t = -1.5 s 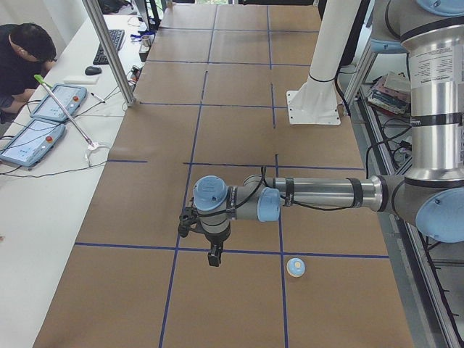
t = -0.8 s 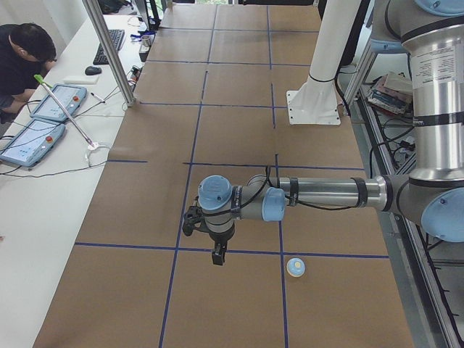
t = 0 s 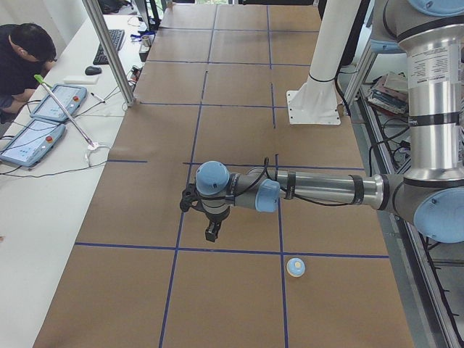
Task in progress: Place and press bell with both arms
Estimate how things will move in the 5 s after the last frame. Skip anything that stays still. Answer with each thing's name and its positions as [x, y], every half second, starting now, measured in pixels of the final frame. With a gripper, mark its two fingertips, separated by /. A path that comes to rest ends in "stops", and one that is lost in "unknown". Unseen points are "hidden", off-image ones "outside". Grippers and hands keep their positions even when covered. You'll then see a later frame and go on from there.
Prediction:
small blue bell: [296, 268] [296, 268] [296, 268] [296, 268] [294, 264] [292, 260] [290, 256] [266, 208] [238, 150] [218, 115] [208, 106]
robot's left gripper: [234, 238]/[243, 216] [269, 259]/[275, 237] [286, 272]/[292, 249] [291, 278]/[295, 255] [294, 281]/[299, 258] [295, 279]/[299, 257] [286, 262]/[291, 247] [259, 211]/[261, 197] [238, 158]/[238, 146] [220, 119]/[218, 110] [206, 106]/[203, 98]

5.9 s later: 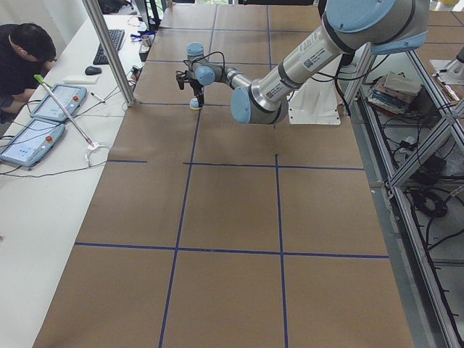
robot's left gripper: [201, 108]/[197, 97] [196, 106]/[194, 94] [187, 117]/[187, 102] [183, 152]/[189, 135] [187, 190]/[196, 171] [214, 247]/[221, 222] [222, 249]/[227, 223] stops
robot's right gripper: [246, 8]/[243, 3] [244, 7]/[241, 2] [240, 8]/[237, 3] [231, 15]/[228, 10] [222, 33]/[219, 28] [212, 62]/[212, 55] [196, 88]/[198, 78] [191, 95]/[192, 93] [192, 97]/[192, 97] [194, 100]/[194, 100] [191, 97]/[191, 97]

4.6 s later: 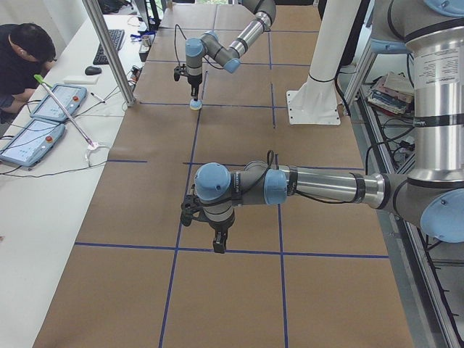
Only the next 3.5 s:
robot's left gripper: [223, 248]/[227, 222] [223, 249]/[228, 222] [224, 251]/[228, 225] [223, 252]/[228, 225] [222, 252]/[227, 226] [223, 254]/[227, 228] [225, 260]/[229, 233] [226, 265]/[229, 238]
robot's right gripper: [194, 100]/[194, 100] [190, 95]/[190, 95] [190, 83]/[191, 79] [204, 52]/[203, 45] [224, 25]/[220, 19] [240, 12]/[237, 6] [242, 10]/[240, 4] [242, 10]/[241, 5]

